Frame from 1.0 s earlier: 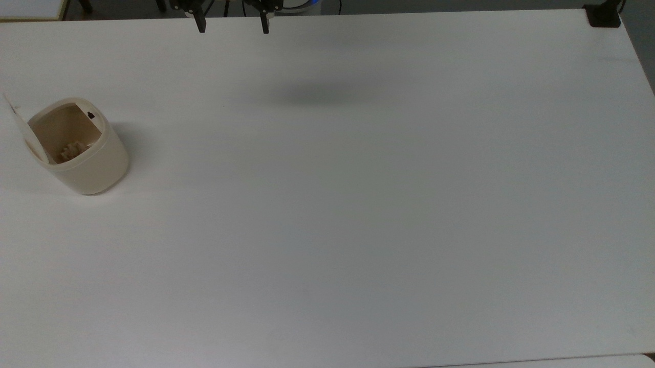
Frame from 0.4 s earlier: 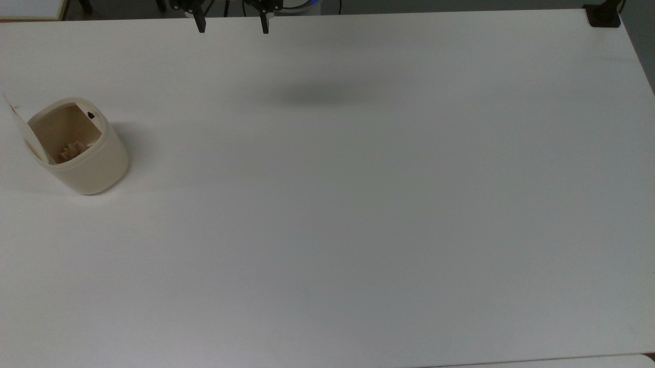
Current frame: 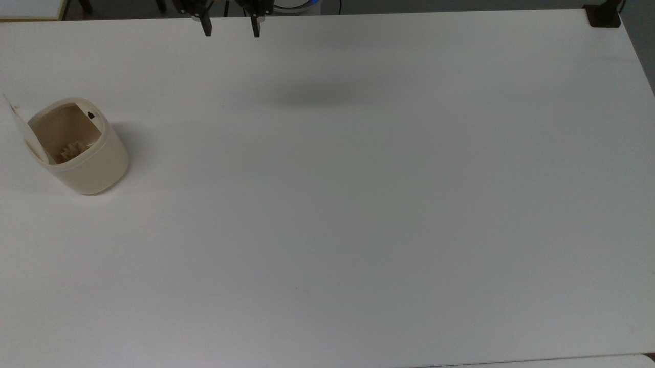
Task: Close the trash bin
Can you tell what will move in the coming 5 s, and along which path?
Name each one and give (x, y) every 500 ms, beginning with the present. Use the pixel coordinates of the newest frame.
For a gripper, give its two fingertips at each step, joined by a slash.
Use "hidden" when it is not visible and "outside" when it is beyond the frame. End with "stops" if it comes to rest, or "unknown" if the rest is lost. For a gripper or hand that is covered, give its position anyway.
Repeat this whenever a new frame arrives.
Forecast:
cream trash bin lid: (28, 132) (28, 132) (28, 132) (28, 132) (28, 132) (28, 132) (34, 131) (49, 130) (61, 131) stops
black two-finger gripper: (208, 36)/(257, 37) (210, 40)/(218, 41) (120, 74)/(125, 74) (58, 87)/(63, 87) (28, 87)/(33, 86) outside (12, 105)/(14, 103) (45, 115)/(50, 114) (73, 127)/(78, 126) (87, 123)/(93, 122) (103, 102)/(113, 105)

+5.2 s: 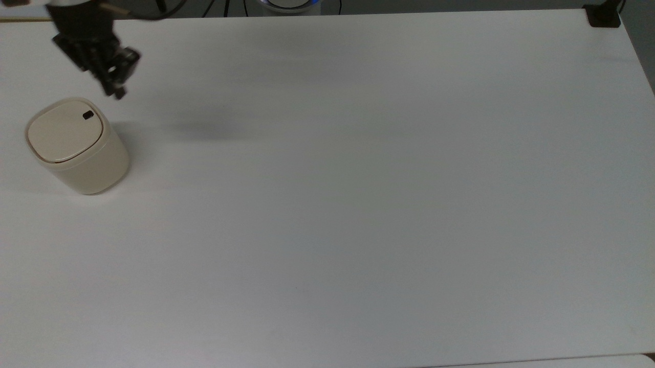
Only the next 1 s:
black two-finger gripper: (108, 95)/(120, 98) (190, 51)/(241, 54) (223, 41)/(283, 41)

